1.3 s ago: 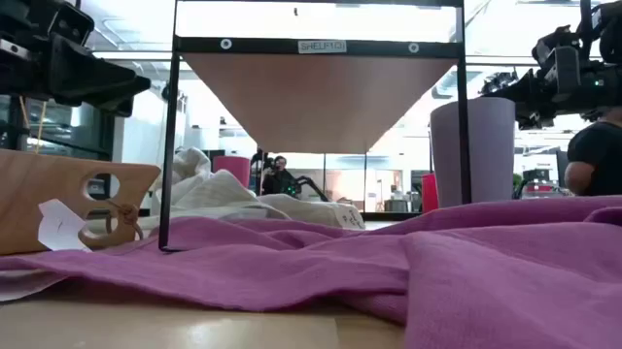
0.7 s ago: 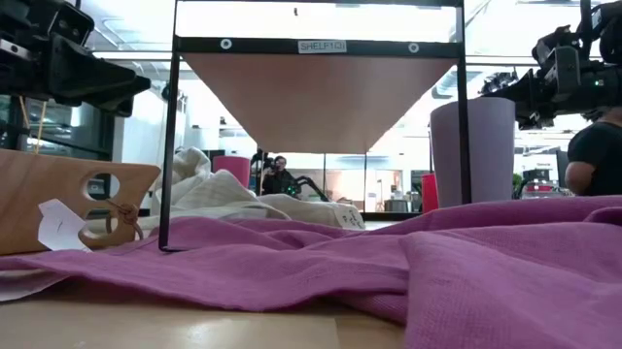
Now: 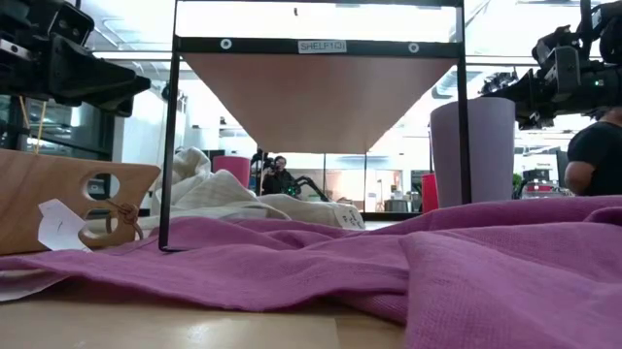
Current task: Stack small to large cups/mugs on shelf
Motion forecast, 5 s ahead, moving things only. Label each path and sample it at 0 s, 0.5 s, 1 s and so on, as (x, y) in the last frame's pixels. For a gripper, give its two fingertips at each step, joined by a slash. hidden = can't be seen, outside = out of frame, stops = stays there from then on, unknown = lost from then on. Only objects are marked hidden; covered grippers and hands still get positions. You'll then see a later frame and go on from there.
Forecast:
robot's right gripper: (463, 125)/(463, 125) (463, 125)/(463, 125) (463, 125)/(463, 125) (463, 120)/(463, 120) (493, 28)/(493, 28) outside outside outside outside outside outside

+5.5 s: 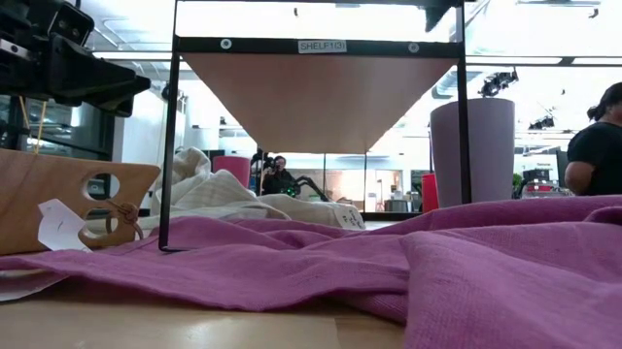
robot's right gripper: (422, 56)/(422, 56) (484, 31)/(484, 31) (590, 27)/(590, 27) outside outside outside outside outside outside outside/(613, 187) outside

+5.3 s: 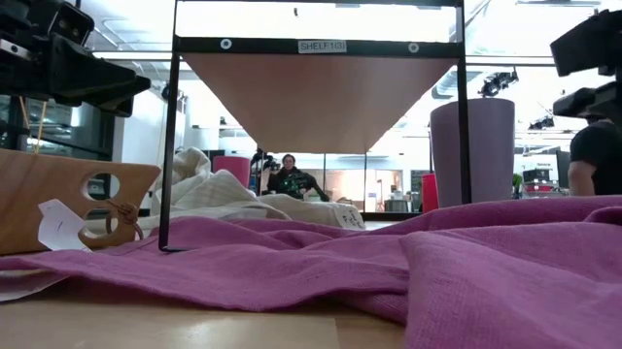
wooden cup with cord: hidden hidden hidden hidden (620, 163) (607, 77) (571, 3) hidden hidden hidden hidden
robot's right gripper: outside outside outside outside outside (598, 118)/(598, 118) (536, 17)/(536, 17) outside outside outside outside

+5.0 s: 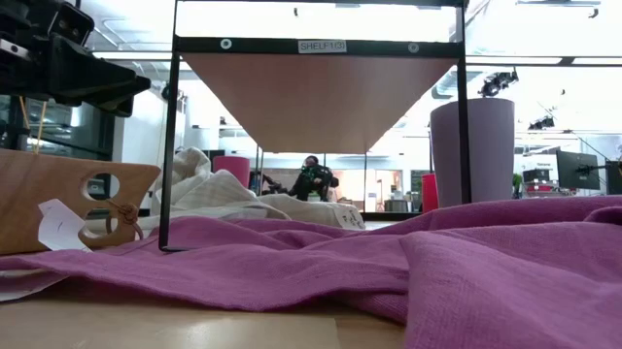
wooden cup with cord: hidden hidden hidden hidden (452, 5) (408, 17) (402, 25) (395, 30) (390, 32) stops
robot's right gripper: outside outside outside outside (366, 3)/(366, 3) (361, 31)/(361, 31) (356, 49)/(356, 49) (350, 57)/(350, 57) (346, 59)/(346, 59) (346, 59)/(346, 59) (350, 74)/(350, 74)

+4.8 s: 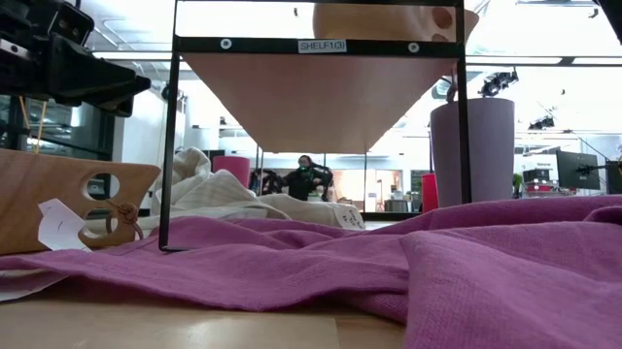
wooden cup with cord: (387, 33) (389, 35) (391, 37) (393, 37) (393, 37) (383, 40) (373, 41) stops
robot's left gripper: (148, 85)/(136, 80) (148, 85)/(136, 80) (148, 85)/(136, 80) (148, 85)/(136, 80) (148, 85)/(136, 80) (148, 85)/(136, 80) (148, 85)/(136, 80) (148, 85)/(136, 80) (148, 85)/(136, 80) (151, 79)/(140, 74) outside
robot's right gripper: (346, 59)/(346, 59) (347, 78)/(347, 78) (347, 77)/(347, 77) (350, 78)/(348, 81) (348, 75)/(346, 78) (347, 49)/(344, 54) (349, 47)/(345, 54) (338, 40)/(334, 47) outside outside outside

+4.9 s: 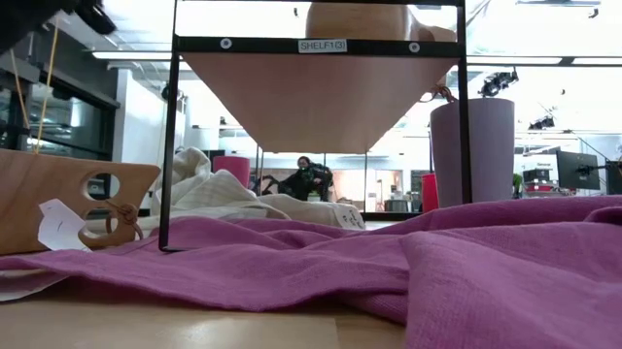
robot's left gripper: outside outside outside outside outside outside (40, 52)/(7, 31) (56, 78)/(33, 65) (31, 115)/(10, 104) (26, 146)/(5, 135) (20, 170)/outside

